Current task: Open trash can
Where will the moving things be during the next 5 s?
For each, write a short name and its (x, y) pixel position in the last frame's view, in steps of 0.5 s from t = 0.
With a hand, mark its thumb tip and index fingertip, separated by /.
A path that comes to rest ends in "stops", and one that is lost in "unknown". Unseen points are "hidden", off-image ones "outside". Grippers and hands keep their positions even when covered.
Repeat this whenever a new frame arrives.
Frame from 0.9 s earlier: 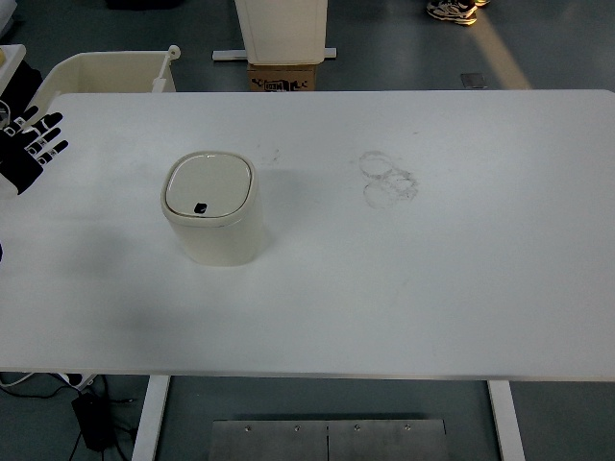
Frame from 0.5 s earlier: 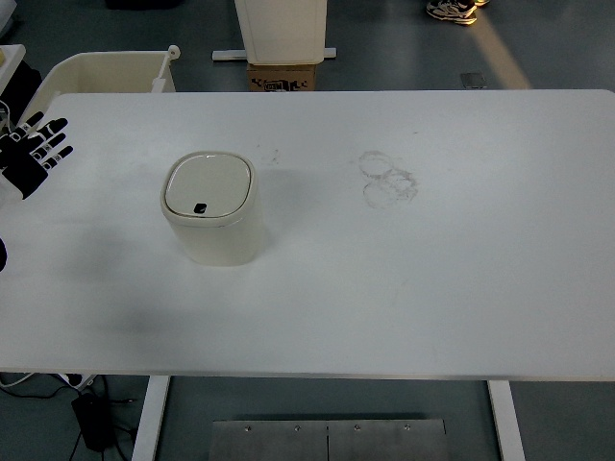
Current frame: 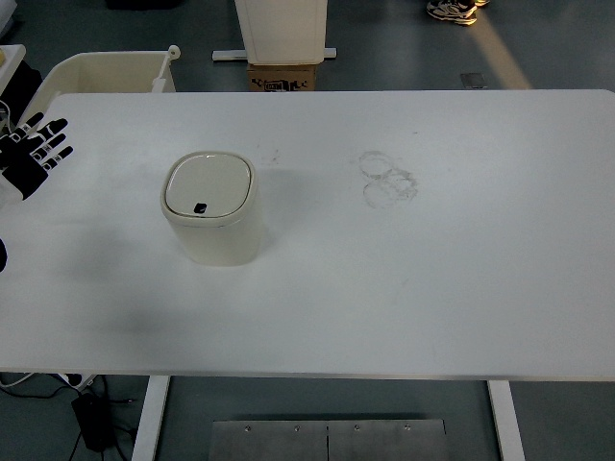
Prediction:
black and white robot hand: (65, 122)/(41, 114) (67, 123)/(44, 114) (65, 112)/(41, 104) (85, 98)/(62, 85) (140, 82)/(121, 56) (196, 67)/(180, 27) (240, 112)/(246, 47) (243, 174)/(279, 104) (218, 214)/(267, 147) (184, 231)/(233, 167) (174, 247)/(220, 186)

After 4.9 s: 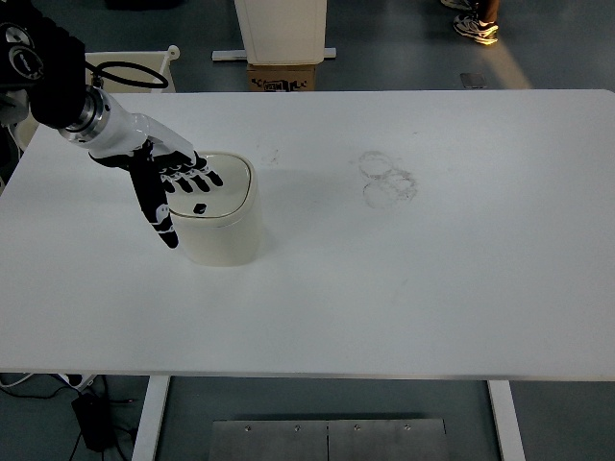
cream trash can lid: (208, 185) (208, 185) (208, 185) (208, 185) (207, 171) (205, 147) (205, 135) stops
black and white robot hand: (174, 246)/(221, 184) (172, 252)/(218, 192) (173, 256)/(218, 196) (174, 257)/(219, 197) (184, 233)/(229, 171) (200, 190)/(243, 124) (201, 120)/(236, 48) outside outside outside outside

